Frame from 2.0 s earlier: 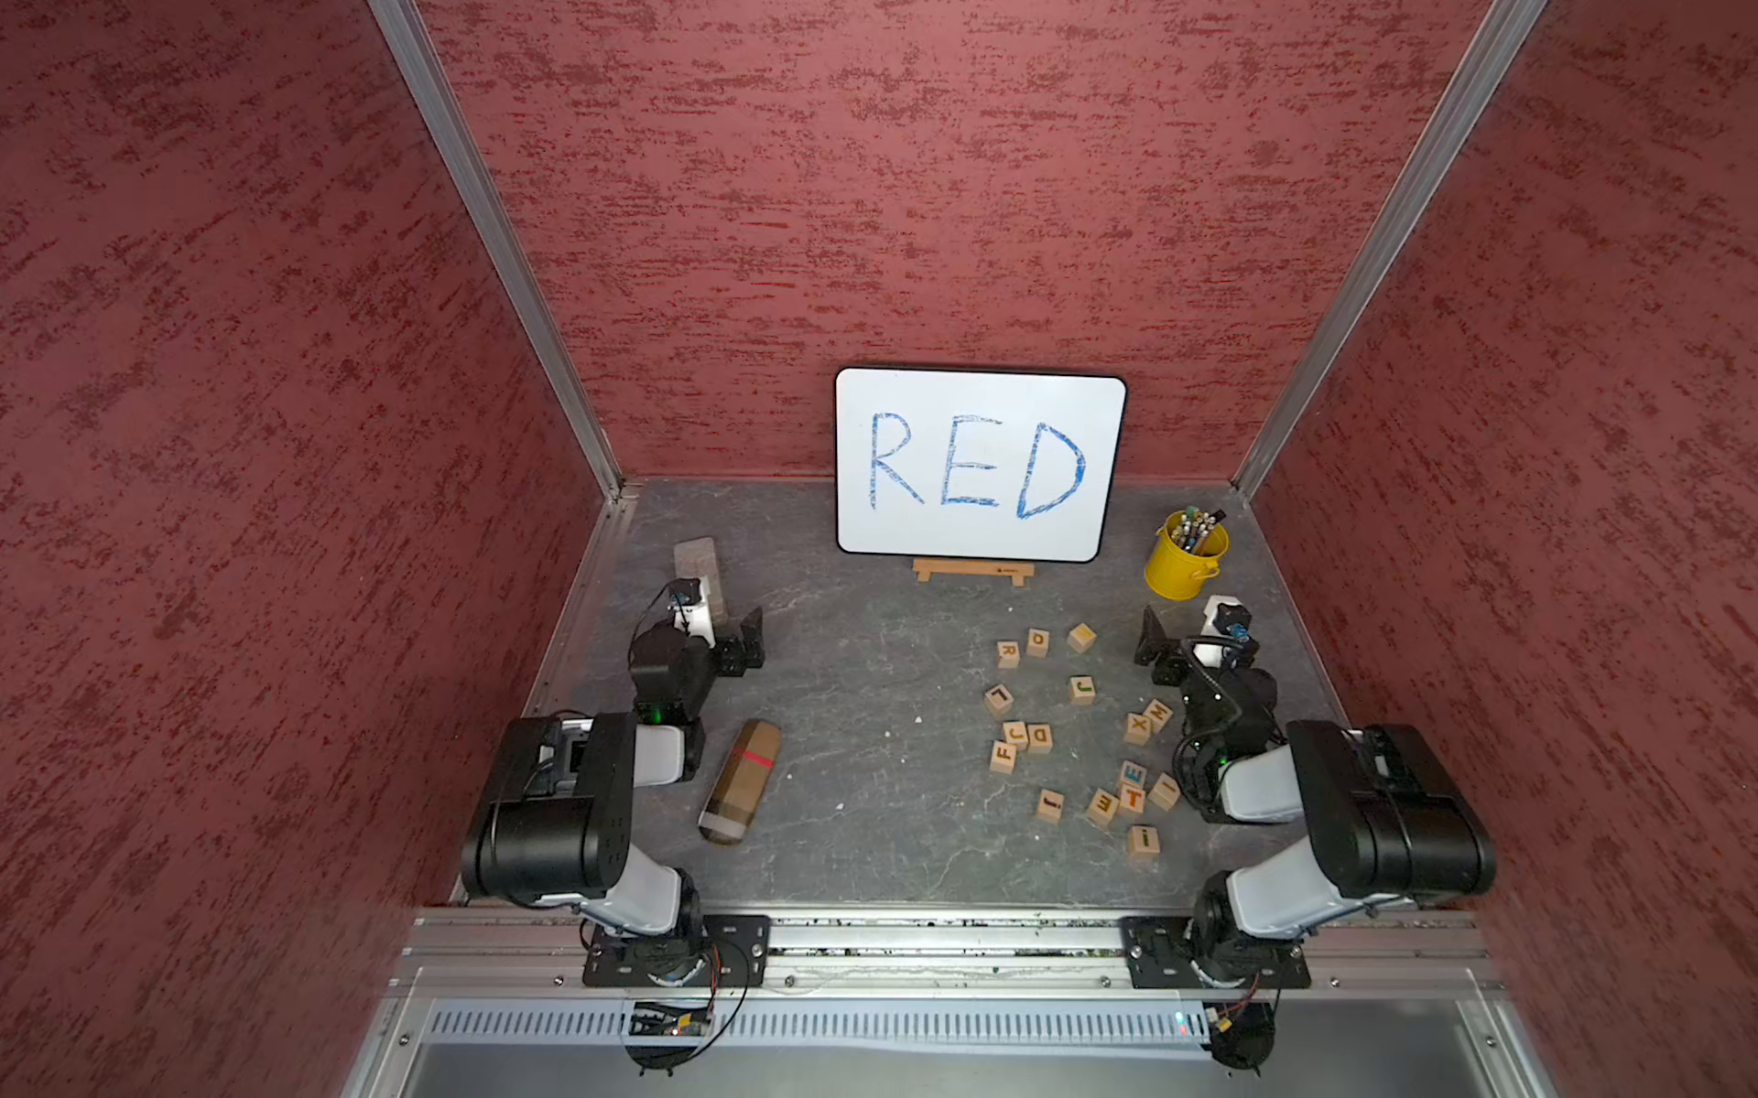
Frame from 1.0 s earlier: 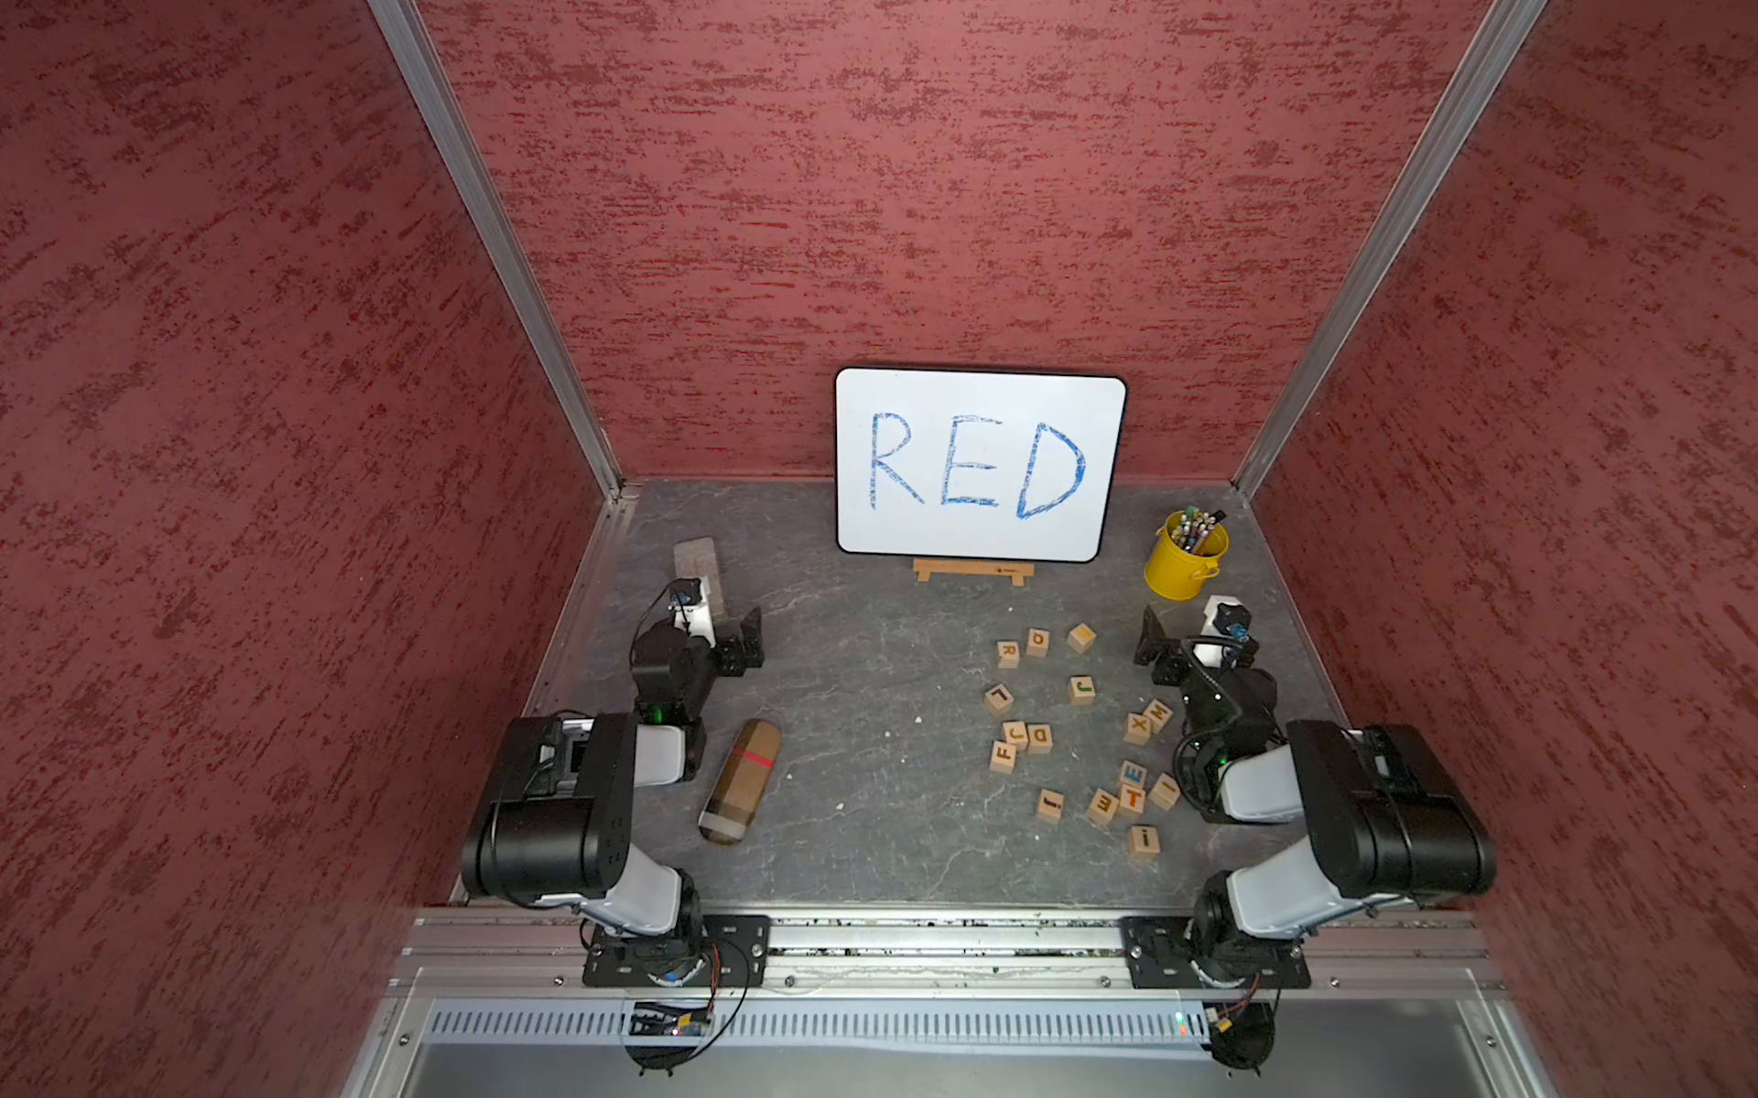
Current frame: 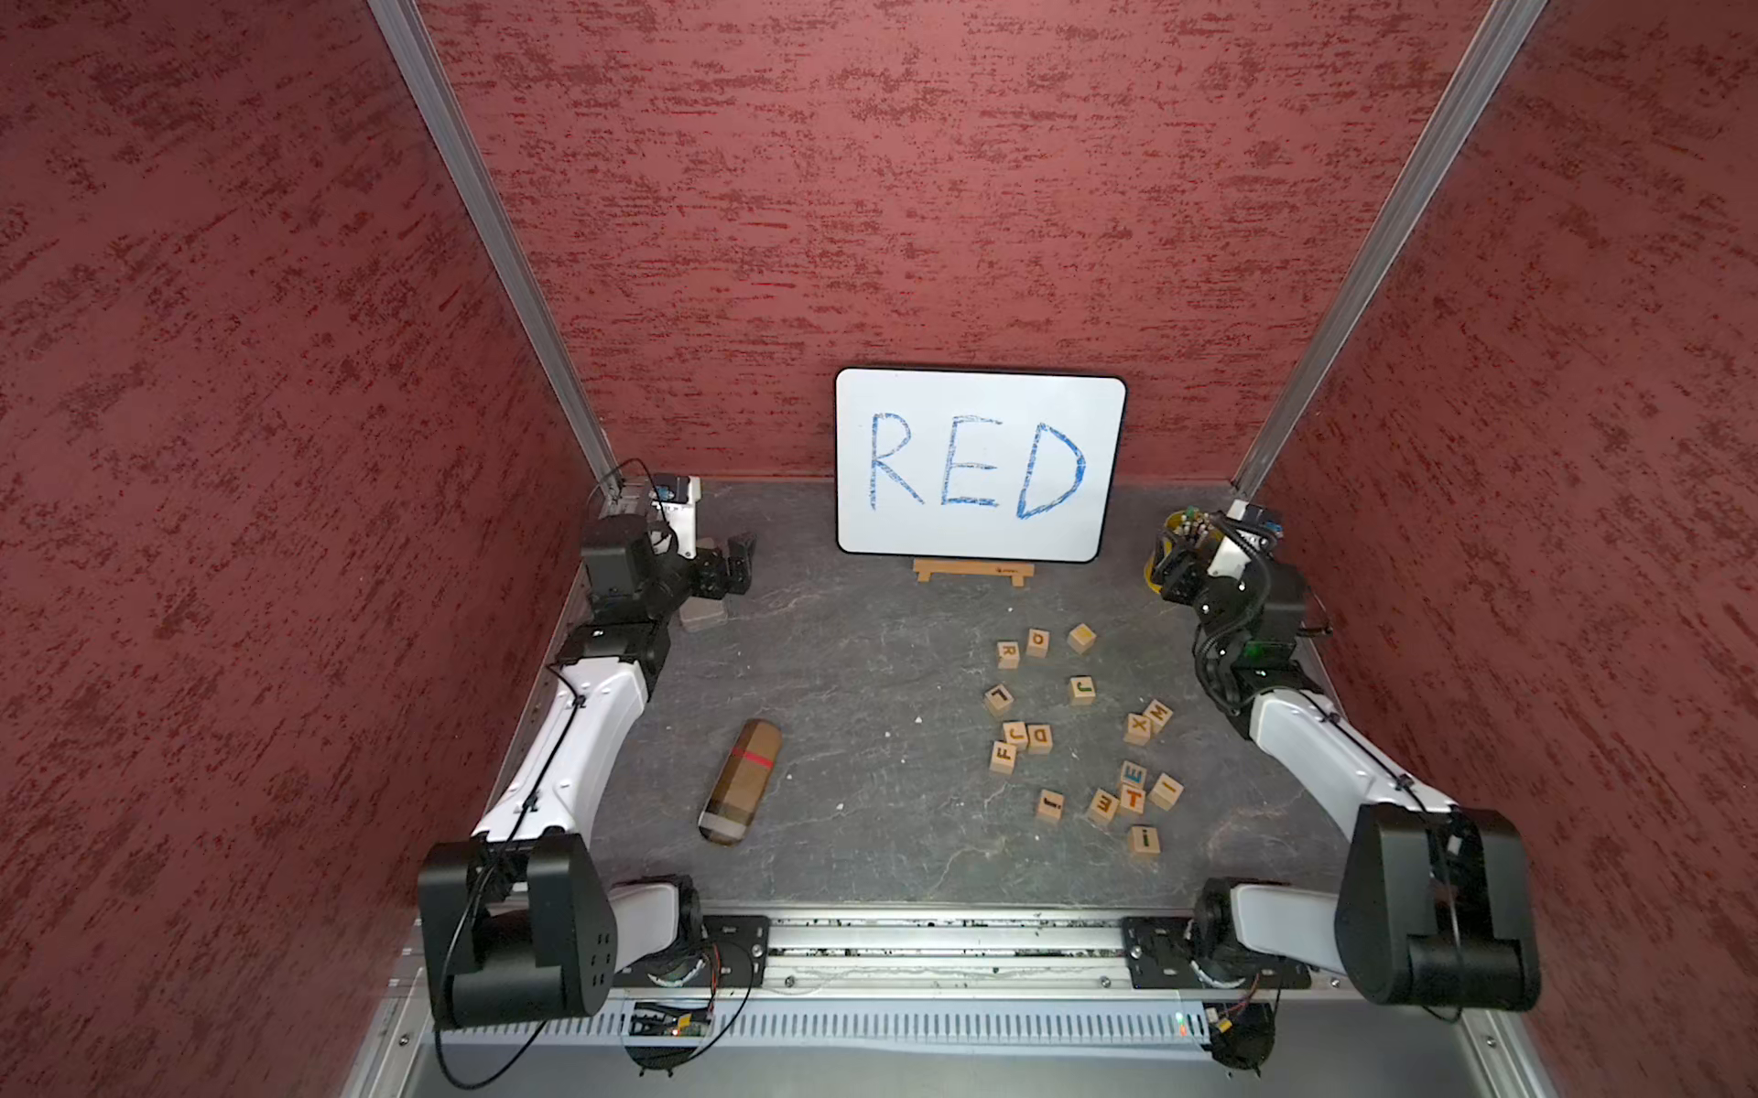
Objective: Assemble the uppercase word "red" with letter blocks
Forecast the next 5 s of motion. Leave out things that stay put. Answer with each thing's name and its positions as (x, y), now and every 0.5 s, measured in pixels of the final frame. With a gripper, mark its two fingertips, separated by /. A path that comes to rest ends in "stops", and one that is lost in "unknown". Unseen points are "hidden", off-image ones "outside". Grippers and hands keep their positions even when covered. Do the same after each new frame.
robot's left gripper: (687, 527)/(754, 536) (676, 540)/(747, 552) (718, 550)/(785, 566) (760, 537)/(823, 561) (779, 554)/(836, 584) (747, 563)/(806, 581) (726, 566)/(785, 580) stops
robot's right gripper: (1158, 530)/(1199, 541) (1086, 544)/(1125, 555) (1036, 601)/(1074, 608) (1036, 629)/(1074, 637) (1026, 635)/(1053, 639) (988, 638)/(1021, 638) stops

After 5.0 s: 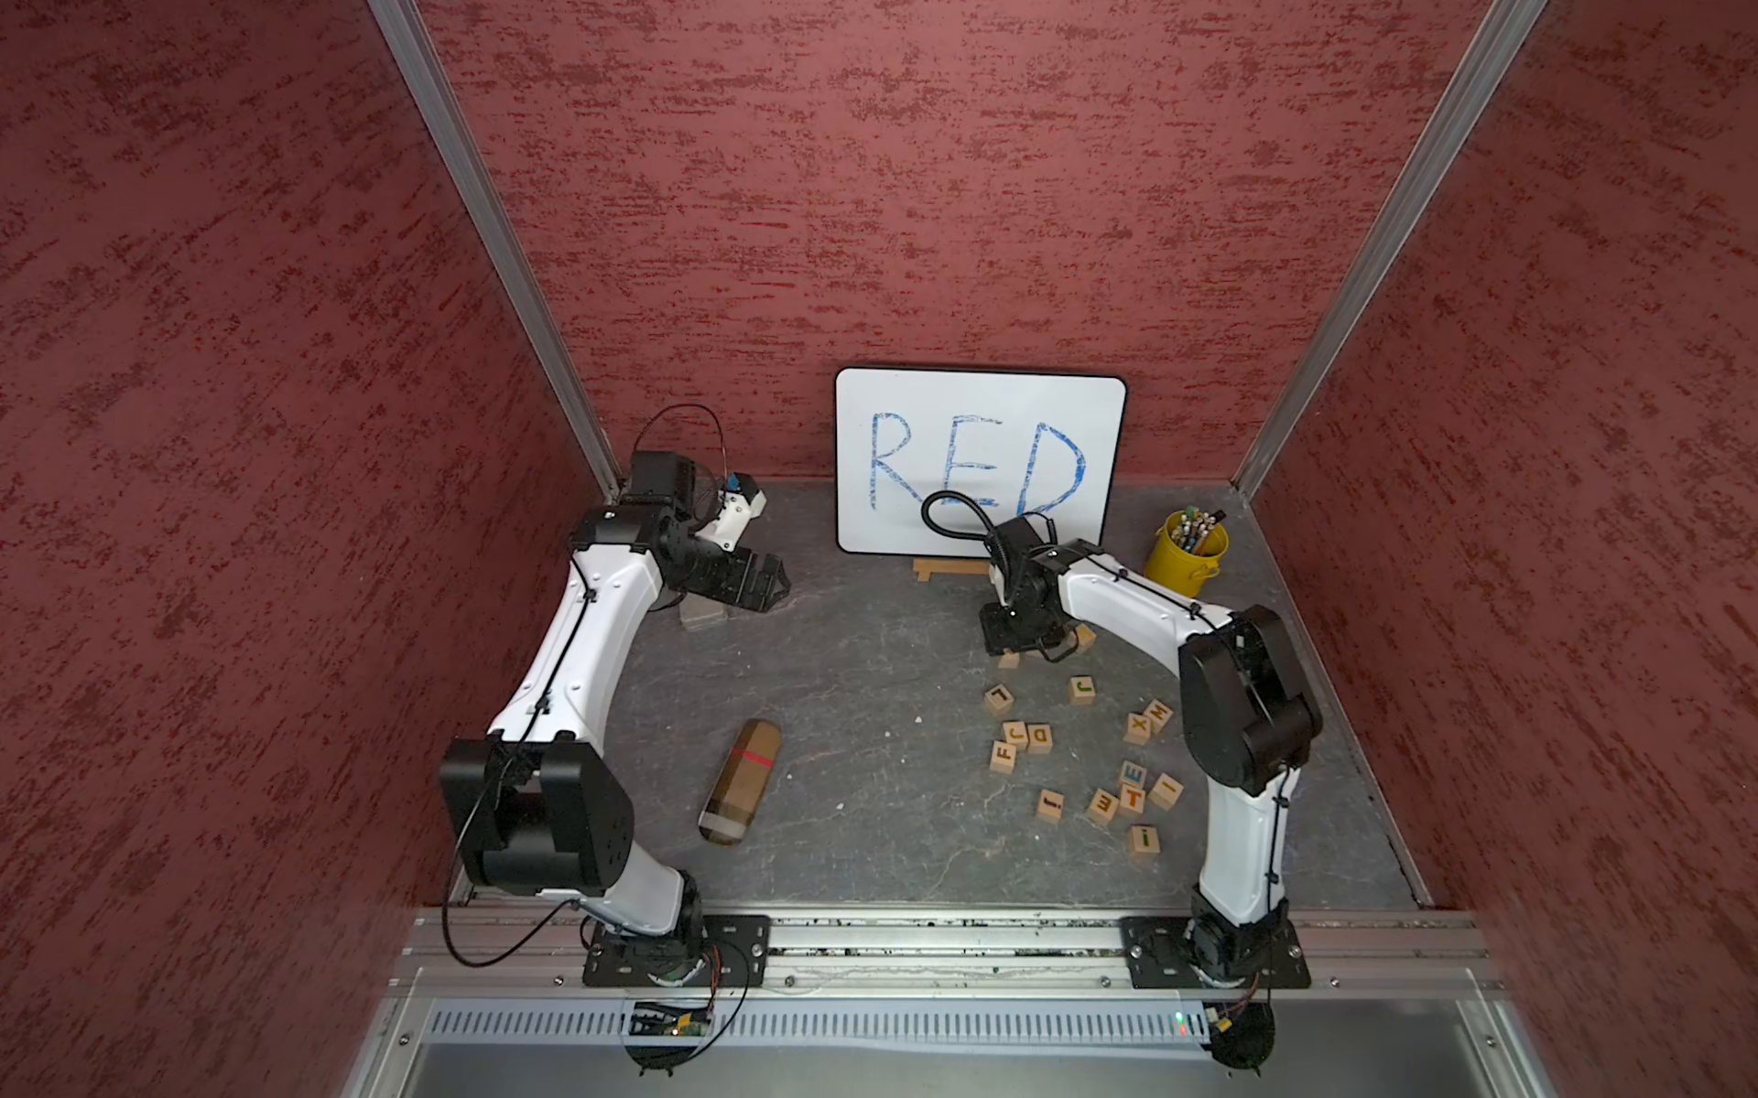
wooden letter block R: (1008, 653) (1008, 653) hidden hidden hidden hidden hidden hidden (849, 673) stops
robot's left gripper: (728, 573)/(787, 590) (727, 579)/(787, 597) (723, 586)/(784, 605) (721, 582)/(782, 603) (672, 582)/(732, 591) (637, 596)/(697, 603) (625, 608)/(683, 618) (642, 601)/(697, 621) (712, 591)/(748, 636) (810, 607)/(817, 665) (851, 658)/(829, 710)
robot's right gripper: (988, 648)/(1022, 643) (989, 659)/(1020, 654) (993, 660)/(1014, 656) (992, 655)/(1011, 651) (932, 627)/(949, 619) (858, 650)/(872, 637) (846, 684)/(859, 669) (839, 676)/(861, 652) (862, 593)/(892, 573) (999, 533)/(1035, 527) (1022, 519)/(1059, 517)

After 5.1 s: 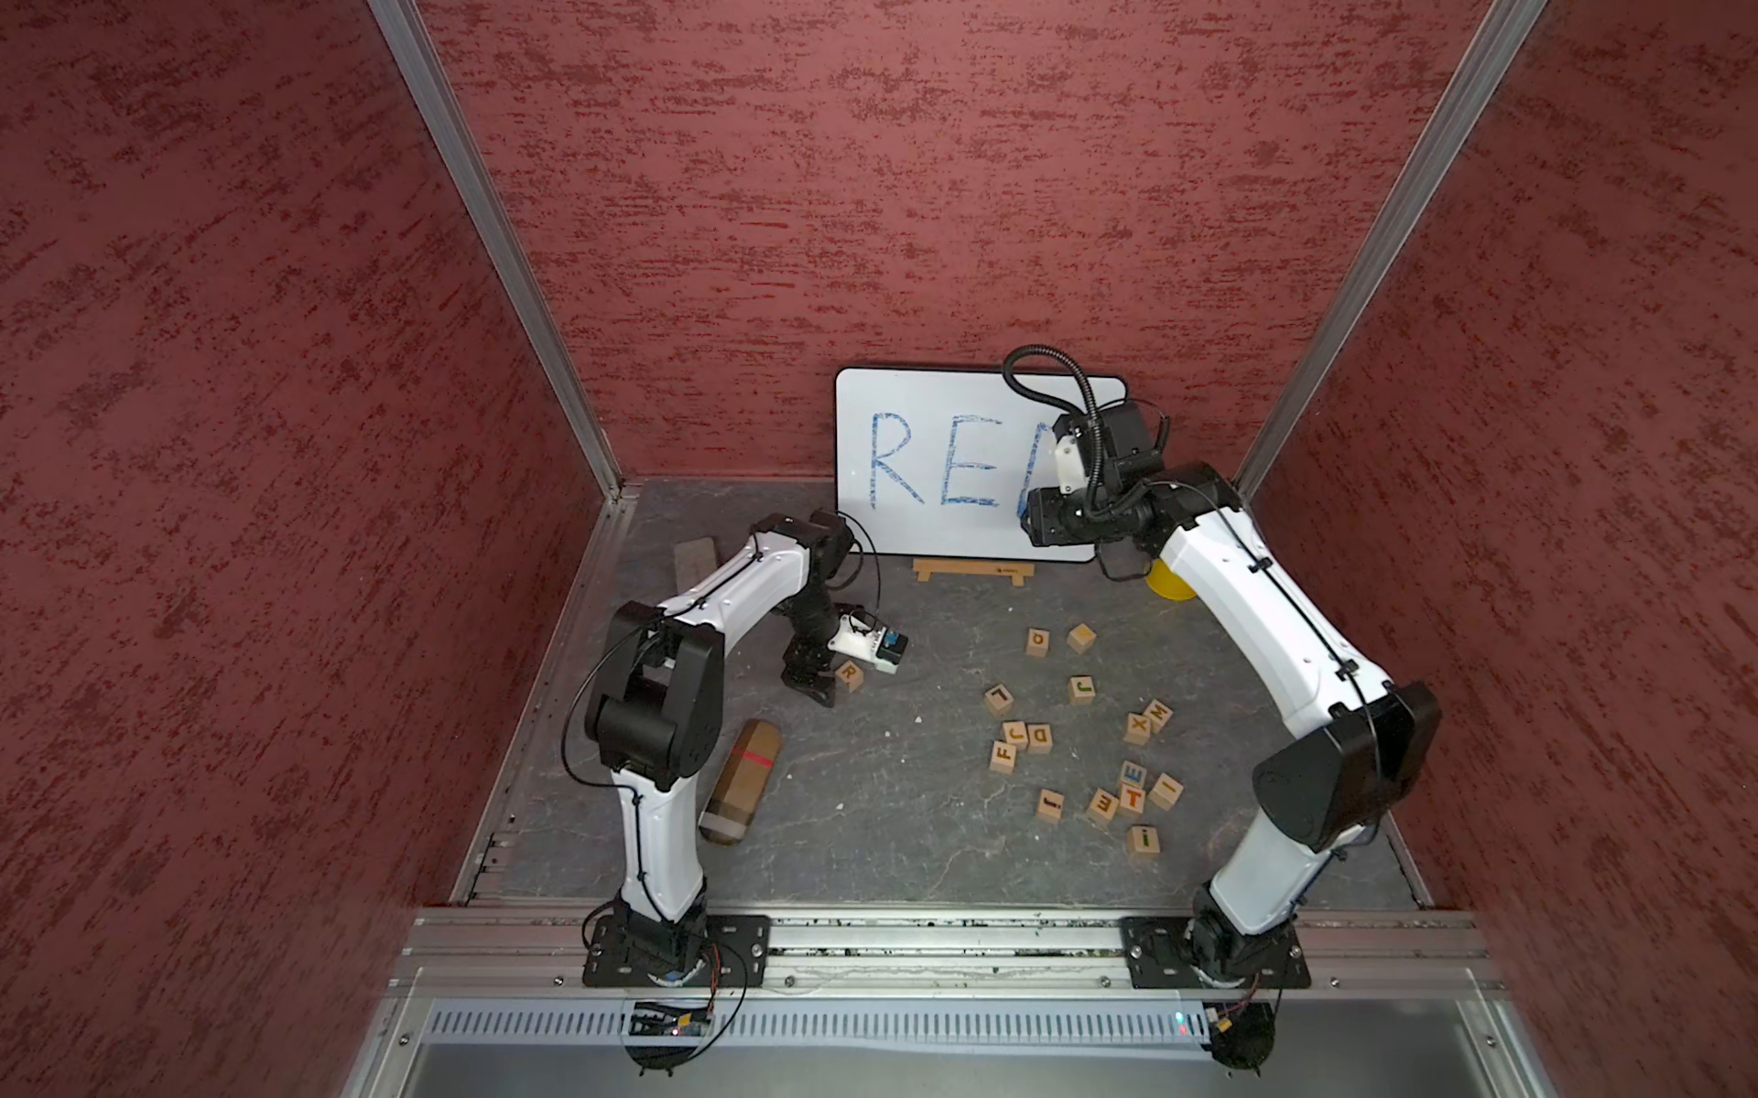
wooden letter block R: (849, 673) (852, 675) (852, 675) (851, 675) (849, 675) (845, 669) (834, 663) (808, 656) stops
robot's left gripper: (853, 654)/(829, 705) (865, 644)/(839, 687) (862, 657)/(839, 693) (862, 669)/(841, 701) (858, 671)/(843, 698) (850, 672)/(842, 688) (838, 667)/(831, 683) (812, 656)/(806, 673) (809, 646)/(798, 678) (831, 622)/(817, 668) (890, 540)/(896, 593)
robot's right gripper: (1023, 522)/(1059, 520) (1021, 530)/(1057, 528) (1022, 530)/(1057, 528) (1025, 534)/(1060, 533) (1031, 537)/(1064, 536) (1032, 538)/(1065, 537) (1031, 538)/(1064, 537) (1028, 536)/(1061, 535) (1025, 548)/(1058, 547) (1045, 586)/(1080, 584) (1078, 668)/(1116, 673)

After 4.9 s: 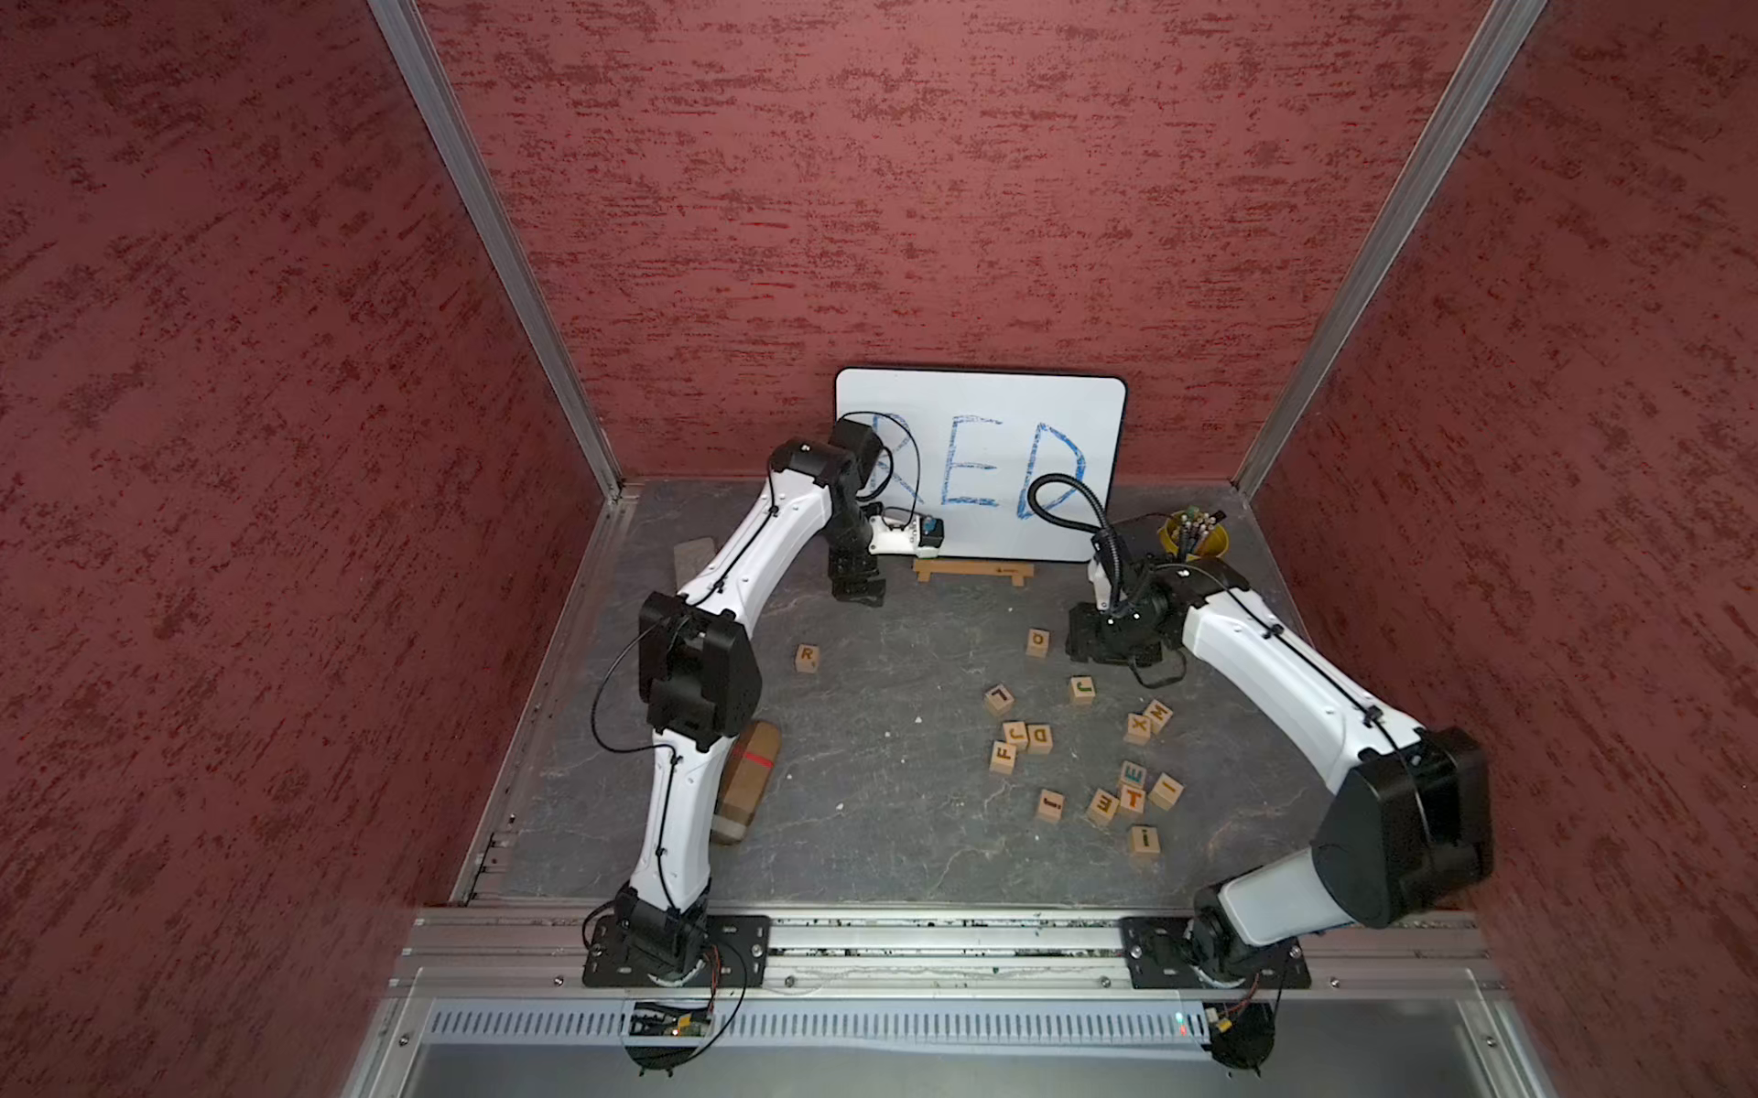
robot's left gripper: (878, 550)/(877, 604) (910, 552)/(929, 597) (923, 558)/(952, 597) (926, 539)/(956, 582) (929, 534)/(958, 578) (928, 533)/(958, 577) (908, 506)/(943, 548) (845, 483)/(886, 516) (711, 487)/(764, 502) (714, 514)/(765, 532) (713, 513)/(765, 535)
robot's right gripper: (1069, 648)/(1106, 652) (1088, 751)/(1127, 759) (1067, 789)/(1105, 805) (1079, 806)/(1119, 825) (1078, 804)/(1116, 822) (1081, 806)/(1109, 819) (1084, 797)/(1105, 806) (1017, 675)/(1038, 680) (913, 650)/(932, 648) (879, 661)/(896, 656) (874, 664)/(901, 655)

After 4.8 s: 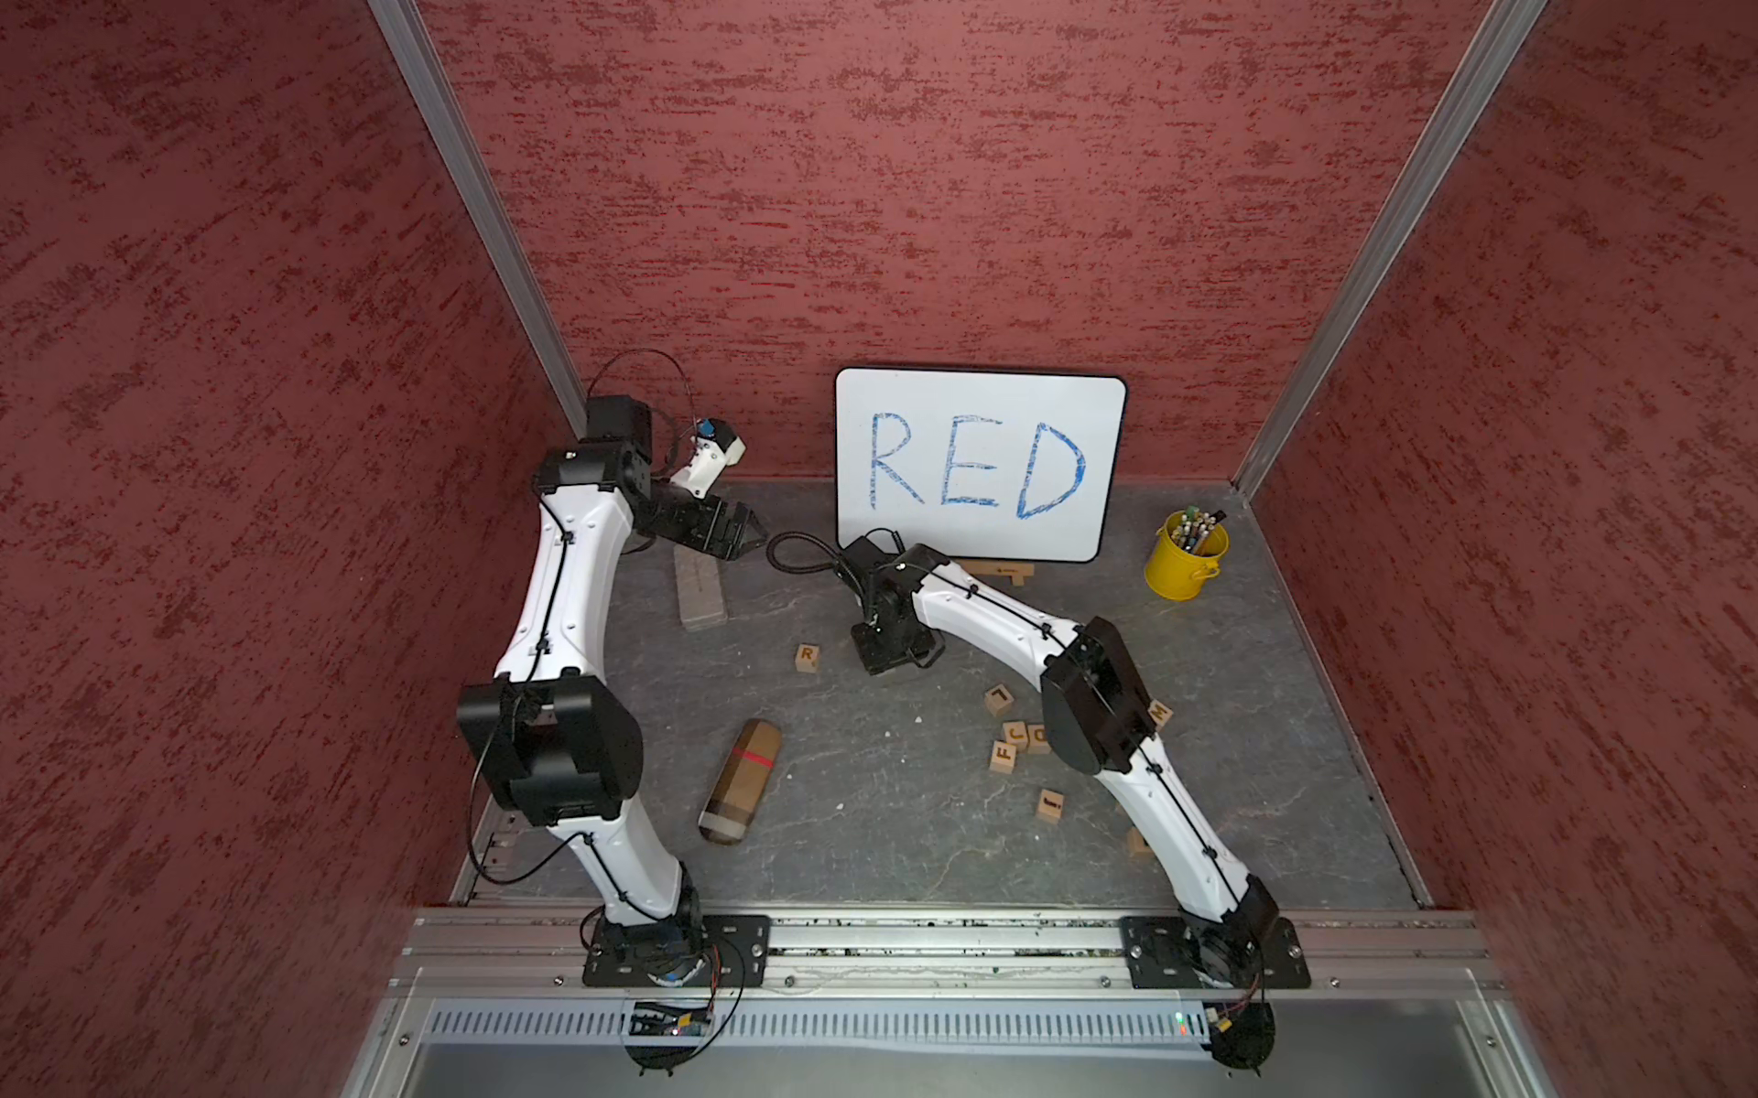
robot's left gripper: (714, 520)/(765, 539) (755, 499)/(798, 534) (895, 609)/(903, 658) (891, 628)/(903, 672) (887, 646)/(901, 679) (880, 657)/(893, 680) (875, 666)/(886, 678) (861, 674)/(891, 700) (877, 617)/(889, 663) (881, 644)/(854, 686) (902, 655)/(869, 688)
robot's right gripper: (875, 666)/(901, 657) (894, 645)/(923, 637) (1029, 628)/(1059, 632) (1048, 609)/(1077, 615) (1051, 613)/(1080, 620) (1053, 608)/(1081, 614) (1054, 607)/(1081, 613) (1050, 605)/(1077, 610) (1058, 600)/(1085, 605) stops

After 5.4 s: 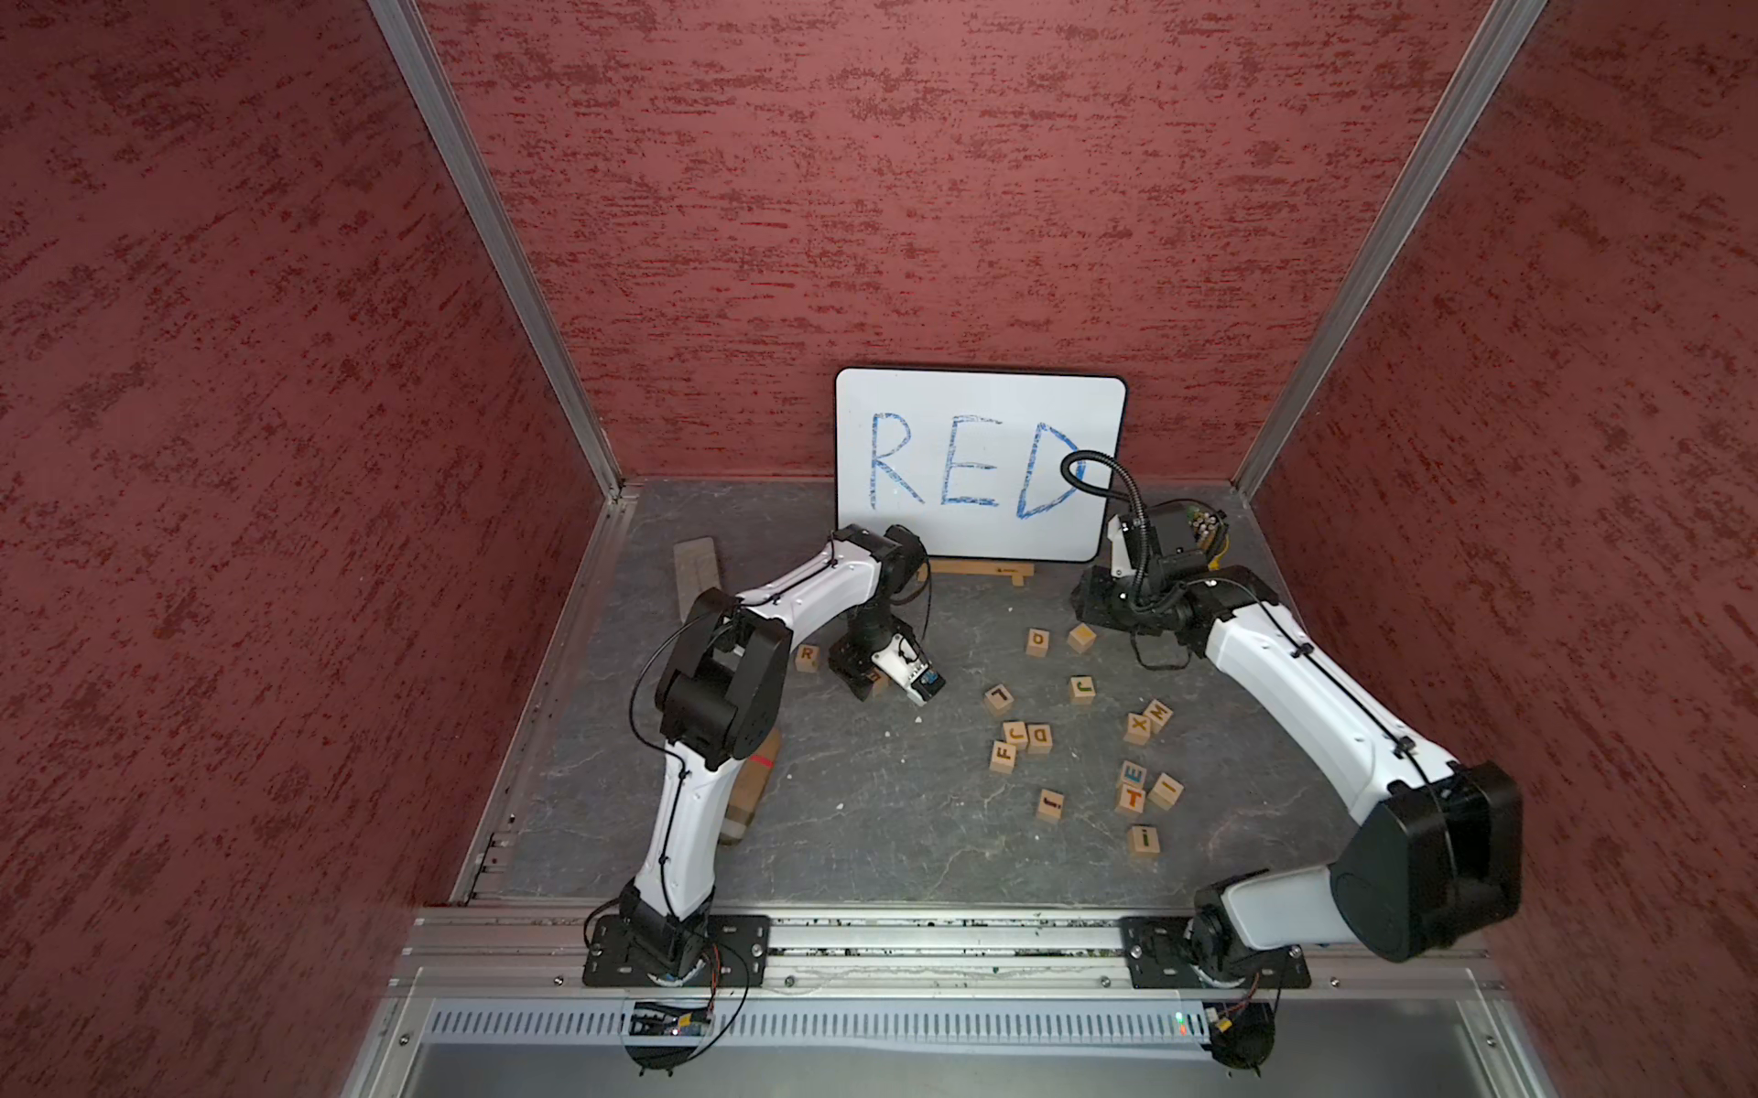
wooden letter block E: (876, 678) (878, 678) (879, 674) (865, 667) (843, 659) stops
robot's left gripper: (891, 670)/(862, 698) (888, 675)/(866, 696) (881, 682)/(869, 696) (875, 670)/(880, 686) (842, 658)/(859, 665) (844, 649)/(862, 655) (837, 664)/(856, 668) (832, 665)/(860, 671) (852, 622)/(888, 635) (915, 497)/(966, 526) (894, 500)/(945, 522)
robot's right gripper: (1073, 597)/(1101, 604) (1076, 601)/(1104, 607) (1082, 605)/(1110, 612) (1077, 604)/(1104, 610) (1071, 601)/(1097, 606) (1069, 600)/(1095, 606) (1069, 600)/(1095, 605) (1069, 607)/(1095, 611) (1072, 607)/(1099, 612) (1056, 692)/(1088, 696) (1024, 740)/(1057, 743)

